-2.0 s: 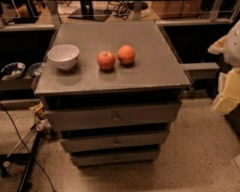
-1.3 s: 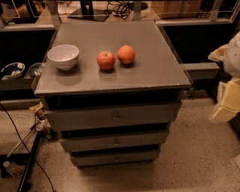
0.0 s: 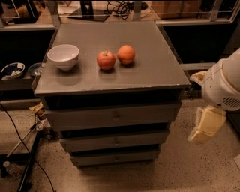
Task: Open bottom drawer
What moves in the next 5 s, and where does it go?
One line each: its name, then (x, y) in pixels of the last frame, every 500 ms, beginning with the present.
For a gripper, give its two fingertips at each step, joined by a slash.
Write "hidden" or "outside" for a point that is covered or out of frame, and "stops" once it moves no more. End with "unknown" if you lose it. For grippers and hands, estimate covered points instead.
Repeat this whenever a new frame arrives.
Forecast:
robot gripper: (190, 78)/(189, 140) (178, 85)/(176, 144) (172, 93)/(168, 153) (165, 103)/(160, 162) (164, 108)/(158, 166) (157, 116)/(152, 170) (156, 121)/(150, 176) (153, 126)/(146, 176) (150, 128)/(143, 176) (148, 130)/(142, 179) (145, 132)/(139, 180)

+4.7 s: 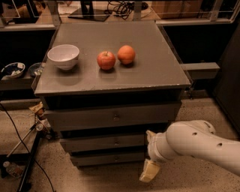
robot gripper: (147, 132)/(141, 180) (144, 133)/(138, 180) (139, 137)/(132, 182) (134, 143)/(126, 185) (133, 147)/(125, 189) (133, 151)/(125, 190) (133, 154)/(125, 190) (134, 154)/(125, 189) (133, 157)/(123, 190) (132, 160)/(122, 190) (132, 159)/(121, 190)

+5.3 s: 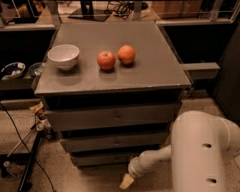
robot gripper: (131, 157)/(121, 188) (131, 155)/(120, 185) (131, 153)/(120, 182) (131, 151)/(119, 179) (130, 150)/(119, 177) (129, 150)/(118, 176) (129, 150)/(118, 175) (128, 150)/(117, 177) (128, 151)/(117, 178) (129, 152)/(117, 180) (128, 155)/(118, 184)

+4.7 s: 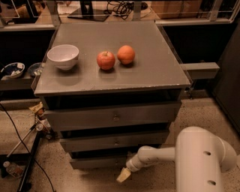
robot gripper: (129, 153)/(117, 181) (128, 157)/(118, 185) (129, 157)/(119, 185) (131, 154)/(120, 183) (132, 153)/(120, 181) (131, 153)/(119, 181) (130, 154)/(119, 182) (130, 155)/(118, 184) (130, 156)/(119, 186) (130, 157)/(119, 187) (130, 158)/(119, 188)

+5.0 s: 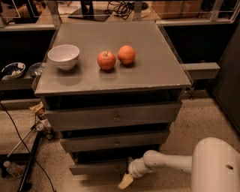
robot gripper: (130, 158)/(119, 188) (130, 158)/(119, 188) (131, 156)/(120, 186) (132, 155)/(121, 184) (131, 154)/(120, 183) (130, 151)/(119, 178) (130, 153)/(119, 180) (129, 155)/(119, 180) (127, 156)/(120, 172) (125, 158)/(121, 168) (125, 159)/(121, 168)

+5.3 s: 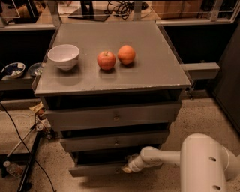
robot gripper: (125, 159)/(121, 168) (124, 160)/(121, 169) (124, 161)/(122, 170) (125, 161)/(122, 170) (125, 162)/(122, 171) (123, 166)/(123, 170) (123, 165)/(123, 169) (123, 165)/(123, 168) (123, 165)/(123, 168) (124, 165)/(121, 174) (131, 155)/(121, 183)

